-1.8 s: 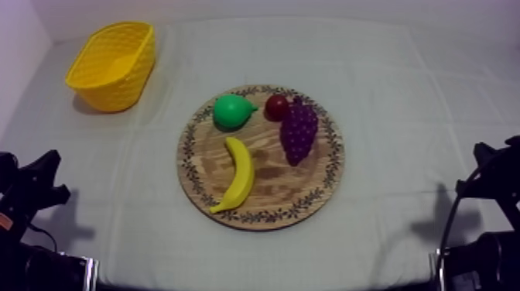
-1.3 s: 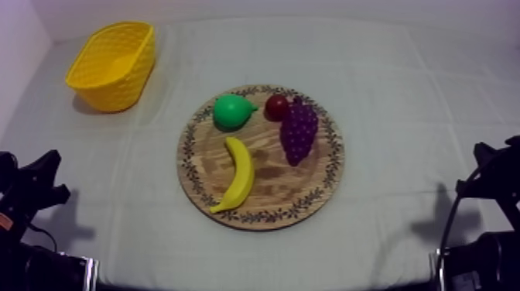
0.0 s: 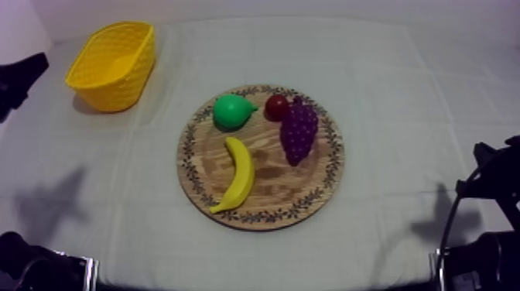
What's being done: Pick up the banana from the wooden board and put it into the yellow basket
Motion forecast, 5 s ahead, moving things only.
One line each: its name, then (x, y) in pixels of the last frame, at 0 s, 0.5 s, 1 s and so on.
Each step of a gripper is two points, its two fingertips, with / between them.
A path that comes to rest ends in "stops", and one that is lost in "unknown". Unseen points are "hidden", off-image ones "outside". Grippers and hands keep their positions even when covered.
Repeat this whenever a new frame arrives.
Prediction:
yellow banana: (241, 176) (241, 176) (241, 176) (241, 176) (241, 176) (241, 176) (241, 176) (241, 176) (234, 155) (218, 104) (191, 57)
robot's left gripper: (47, 60)/(47, 60) (108, 16)/(108, 16) (183, 75)/(183, 75) (206, 137)/(206, 137) (184, 154)/(219, 159) (189, 161)/(230, 170) (209, 160)/(247, 168) (225, 163)/(258, 173) (231, 171)/(253, 179) (239, 162)/(258, 170) (190, 43)/(212, 48)

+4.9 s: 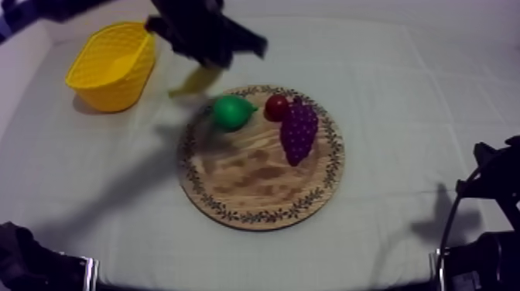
yellow banana: (205, 63) (135, 30) (109, 30) (114, 52) (114, 60) (114, 71) (114, 76) stops
robot's left gripper: (206, 67)/(228, 73) (127, 5)/(145, 6) (104, 38)/(120, 37) (116, 53)/(131, 52) (114, 52)/(132, 52) (112, 59)/(135, 59) (114, 57)/(116, 57) (86, 78)/(86, 78) (62, 142)/(62, 142) (61, 169)/(61, 169) (58, 159)/(58, 160)

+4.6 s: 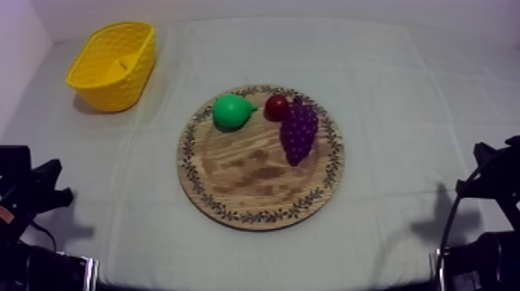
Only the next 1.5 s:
robot's left gripper: (60, 166)/(60, 166) (60, 160)/(60, 160) (58, 152)/(58, 152) (58, 152)/(58, 152)

